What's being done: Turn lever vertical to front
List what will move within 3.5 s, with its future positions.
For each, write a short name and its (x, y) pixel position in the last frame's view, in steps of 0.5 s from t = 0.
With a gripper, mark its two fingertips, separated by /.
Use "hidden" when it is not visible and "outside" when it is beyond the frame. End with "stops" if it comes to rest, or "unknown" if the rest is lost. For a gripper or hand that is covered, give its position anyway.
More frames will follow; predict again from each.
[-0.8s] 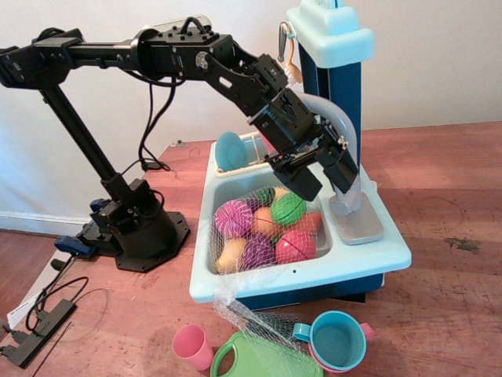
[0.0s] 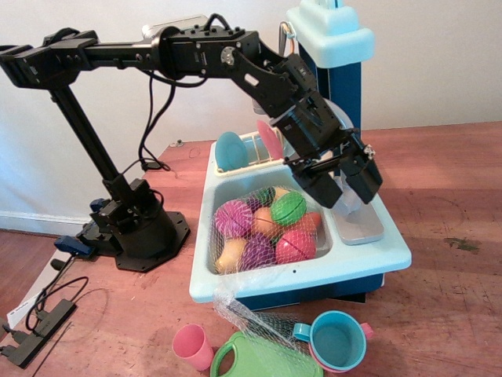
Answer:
gray faucet lever: (339, 194) (340, 194) (341, 193) (342, 194) (332, 201) (329, 203) stops
black robot gripper: (333, 206)/(369, 200) (341, 203)/(380, 196) (350, 201)/(390, 192) (354, 202)/(393, 195) (298, 206)/(327, 200) (258, 211)/(279, 205) (235, 209)/(254, 203) (231, 203)/(250, 200)

